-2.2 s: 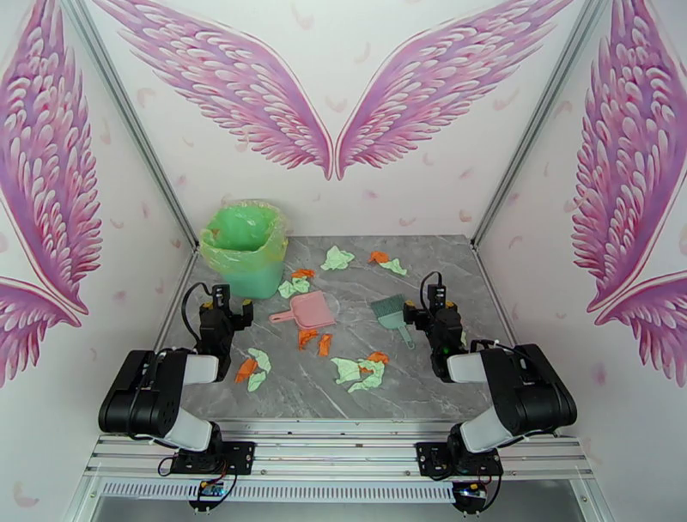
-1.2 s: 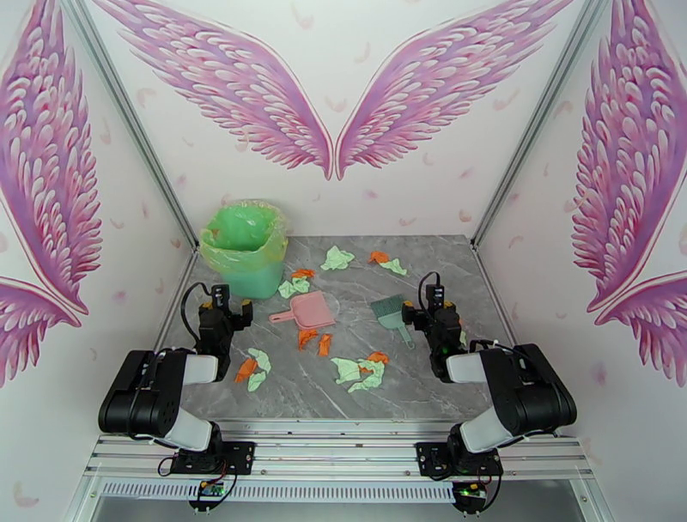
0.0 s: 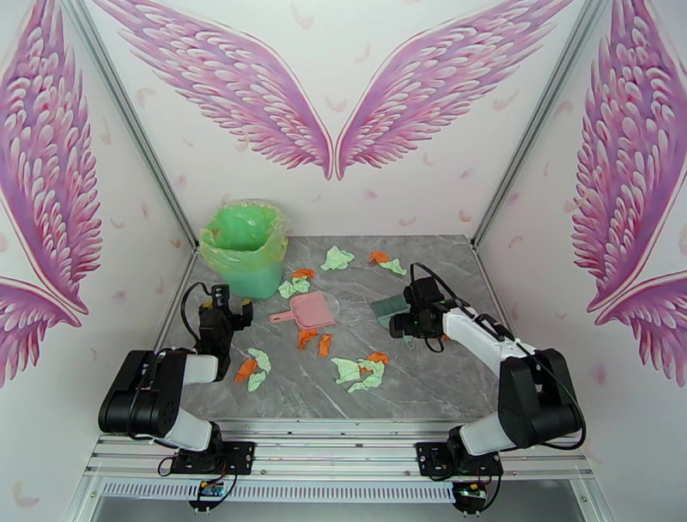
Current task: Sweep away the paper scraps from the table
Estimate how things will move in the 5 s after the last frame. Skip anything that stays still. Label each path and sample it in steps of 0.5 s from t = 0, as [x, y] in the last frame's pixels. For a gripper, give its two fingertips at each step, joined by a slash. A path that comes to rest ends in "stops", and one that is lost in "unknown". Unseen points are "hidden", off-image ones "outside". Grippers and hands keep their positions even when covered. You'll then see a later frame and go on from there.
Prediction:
green hand brush: [393, 317] [393, 317] [393, 317] [394, 311] [387, 299] [376, 291] [372, 289] [364, 285] [360, 283] [356, 282] [341, 281]
left gripper: [207, 304]/[247, 301] [207, 304]/[247, 301] [206, 304]/[246, 301] [193, 299]/[234, 294] [200, 297]/[240, 294] [268, 310]/[297, 313] [330, 307]/[348, 310] [351, 296]/[365, 298] [355, 293]/[365, 295] [356, 292]/[362, 295] [339, 291]/[345, 294]
right gripper: [394, 330]/[427, 325] [394, 337]/[423, 332] [401, 336]/[413, 334] [402, 331]/[408, 330] [396, 320]/[402, 318] [387, 314]/[394, 312] [384, 314]/[390, 312] [375, 312]/[381, 310] [370, 312]/[379, 309] [366, 314]/[380, 309] [370, 329]/[398, 321]

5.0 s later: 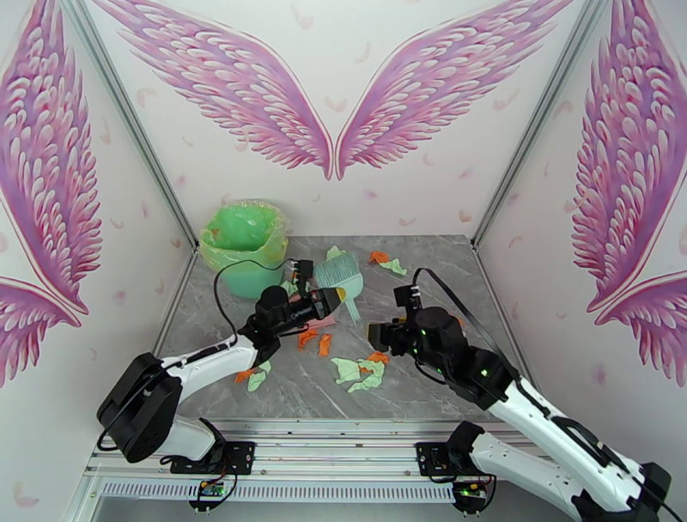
green hand brush: [341, 281] [319, 272] [321, 272] [324, 272] [327, 273] [329, 273] [331, 274] [344, 276] [372, 287] [391, 300] [383, 310]
left gripper: [339, 291]/[345, 294] [320, 280]/[325, 283] [323, 281]/[327, 284] [326, 282]/[331, 285] [330, 284]/[334, 286] [331, 285]/[336, 287] [332, 286]/[338, 288] [327, 291]/[339, 293] [297, 296]/[320, 302] [268, 296]/[296, 307] [260, 298]/[280, 309]
right gripper: [370, 329]/[398, 321] [368, 328]/[386, 321] [361, 319]/[374, 315] [350, 310]/[361, 307] [340, 301]/[348, 299] [343, 300]/[349, 297] [345, 299]/[350, 295] [356, 299]/[361, 295] [380, 309]/[386, 305] [397, 319]/[402, 315] [390, 324]/[395, 320]

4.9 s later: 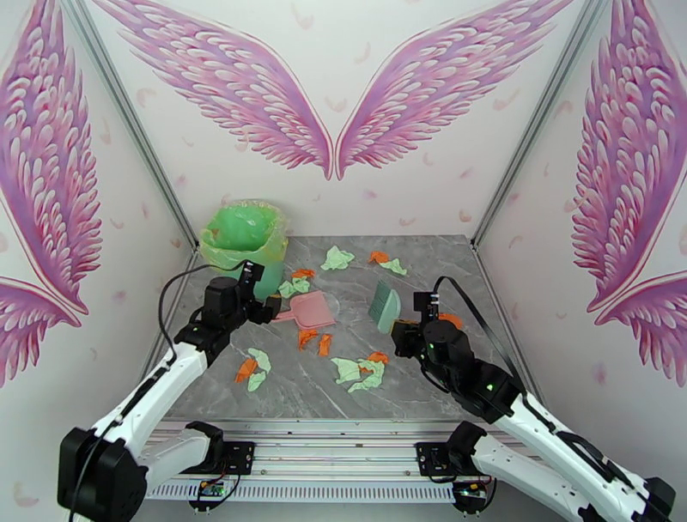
green hand brush: [386, 309] [376, 310] [374, 310] [371, 311] [371, 312] [370, 313] [372, 313] [378, 314] [405, 313] [356, 274] [308, 242]
pink dustpan: [308, 310] [308, 310] [308, 310] [308, 310] [309, 310] [310, 310] [312, 305] [322, 295] [314, 279] [299, 276] [286, 275]
left gripper: [255, 291]/[278, 302] [272, 313]/[286, 326] [277, 315]/[288, 330] [282, 312]/[290, 324] [286, 313]/[291, 321] [289, 315]/[292, 319] [290, 314]/[293, 318] [297, 309]/[301, 314] [289, 300]/[293, 305] [275, 300]/[279, 303] [263, 300]/[267, 303]
right gripper: [393, 324]/[397, 320] [384, 323]/[388, 319] [382, 323]/[386, 319] [378, 322]/[382, 318] [378, 324]/[382, 320] [378, 325]/[382, 321] [379, 326]/[384, 322] [386, 328]/[390, 324] [412, 324]/[416, 319] [365, 280]/[368, 276] [319, 244]/[320, 238]

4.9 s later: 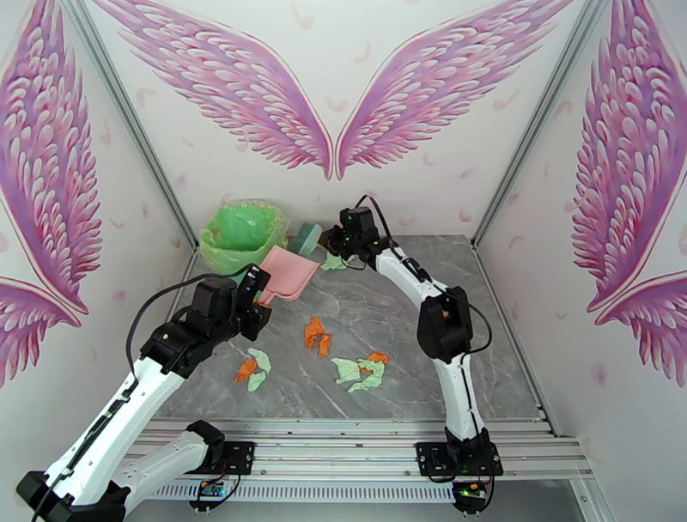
green hand brush: [309, 238] [305, 260] [314, 278] [341, 289] [344, 264] [340, 248] [358, 271] [373, 282] [382, 247] [383, 260] [389, 279]
green paper scrap: hidden hidden hidden [344, 308] [352, 315] [352, 317] [353, 327] [354, 335] stops
orange paper scrap: hidden hidden hidden [347, 298] [352, 302] [353, 304] [356, 313] [359, 320] stops
green paper scrap: [337, 259] hidden [337, 259] [337, 259] [337, 259] [340, 263] [358, 287] [372, 305] stops
orange paper scrap: hidden [379, 258] [379, 258] [379, 258] [379, 258] hidden hidden [379, 258] [379, 258] [380, 259] [384, 272]
right gripper: [321, 241]/[322, 235] [313, 262]/[314, 257] [324, 280]/[325, 275] [352, 291]/[353, 286] [357, 268]/[358, 262] [349, 252]/[350, 247] [368, 276]/[369, 271] [383, 288]/[384, 283] [389, 252]/[391, 247] [391, 266]/[392, 261] [397, 286]/[399, 280]

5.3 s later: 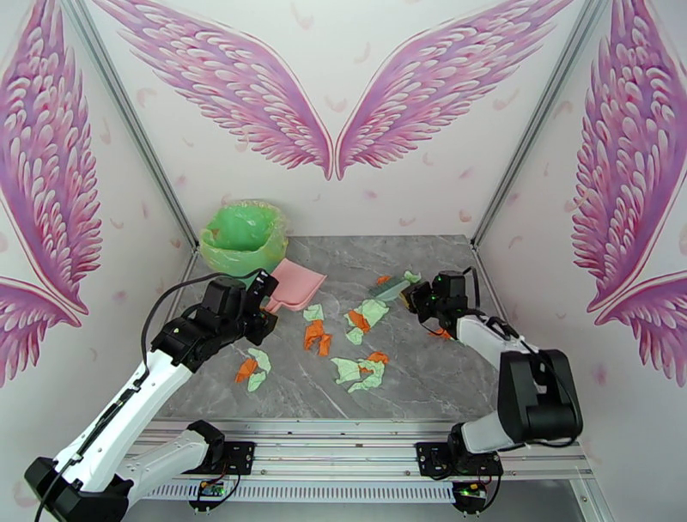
green hand brush: [393, 289] [353, 308] [288, 336] [259, 354] [278, 349] [316, 330] [336, 325] [359, 372] [364, 375] [384, 364] [409, 353]
pink dustpan: [292, 287] [287, 284] [275, 281] [268, 279] [269, 280] [270, 281] [270, 282] [272, 283] stops
green paper scrap: [312, 313] hidden hidden hidden hidden [318, 303] [319, 299] stops
orange paper scrap: [313, 333] [313, 333] hidden hidden hidden hidden hidden [341, 317] stops
orange paper scrap: [324, 345] [324, 345] [324, 345] [324, 345] [328, 343] [335, 340] hidden [341, 334] [341, 334] [340, 331] [338, 328]
orange paper scrap: [246, 371] [246, 371] [246, 371] hidden hidden [311, 331] [321, 327] [323, 325] [323, 325] [321, 324] [318, 322]
green paper scrap: [260, 359] [260, 359] [260, 359] [260, 359] hidden hidden hidden [327, 313] stops
green paper scrap: [257, 380] [257, 380] [257, 380] [257, 380] [278, 368] [313, 348] hidden [328, 338] [328, 338] [326, 337] [323, 334]
green paper scrap: [346, 369] [346, 369] [346, 369] [346, 369] [346, 369] [346, 369] [346, 369] [346, 369] [344, 363] [342, 356] [341, 348]
left gripper: [268, 308]/[273, 311] [264, 307]/[268, 310] [252, 304]/[256, 307] [246, 303]/[250, 306] [246, 304]/[250, 307] [247, 306]/[251, 309] [247, 307]/[251, 310] stops
right gripper: [401, 296]/[404, 291] [366, 311]/[367, 305] [303, 334]/[303, 328] [272, 349]/[272, 343] [288, 343]/[288, 338] [325, 325]/[325, 319] [348, 321]/[348, 316] [373, 368]/[373, 363] [375, 372]/[375, 366] [390, 361]/[392, 357] [409, 351]/[413, 348]

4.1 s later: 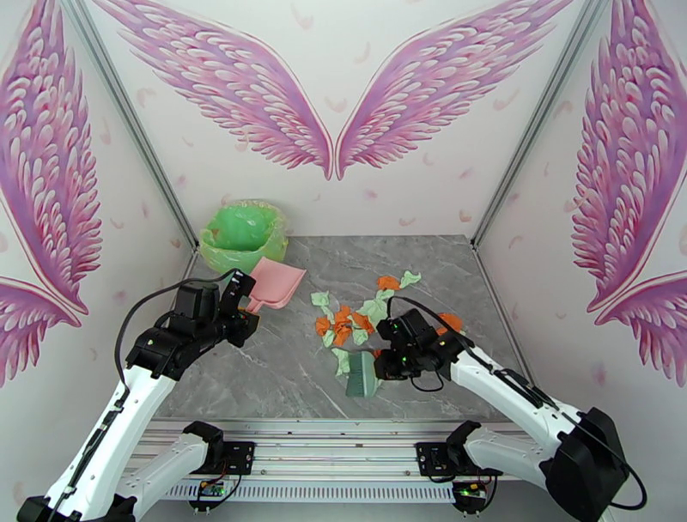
green hand brush: [364, 373] [389, 362] [414, 351] [439, 341] [454, 322] [457, 324] [438, 328] [431, 322] [438, 313] [438, 319] [421, 320]
pink dustpan: [274, 285] [275, 285] [276, 285] [277, 285] [278, 288] [278, 289] [279, 290] [281, 291] [284, 294] stops
green paper scrap: [343, 362] [342, 354] [341, 347] [339, 339] stops
orange paper scrap: [450, 321] hidden hidden hidden [450, 321] hidden hidden hidden [416, 315] [416, 315] hidden
orange paper scrap: [441, 333] hidden hidden hidden [441, 333] [441, 333] [423, 328] [404, 324] [395, 323] stops
green paper scrap: hidden hidden hidden hidden [458, 337] [457, 337] [440, 335] [423, 330] [414, 326] stops
left gripper: [249, 309]/[253, 313] [250, 309]/[254, 313] [251, 309]/[255, 313] [252, 309]/[257, 313] [253, 311]/[257, 314] [253, 311]/[258, 315] [254, 312]/[258, 315] [256, 314]/[261, 317] [259, 315]/[263, 319] stops
right gripper: [375, 369]/[375, 364] [394, 359]/[396, 355] [413, 349]/[417, 346] [433, 339]/[438, 337] [446, 321]/[451, 319] [446, 318]/[452, 316] [430, 319]/[435, 317] [424, 315]/[430, 313] [430, 309]/[436, 307] [426, 313]/[432, 311] [411, 312]/[417, 310]

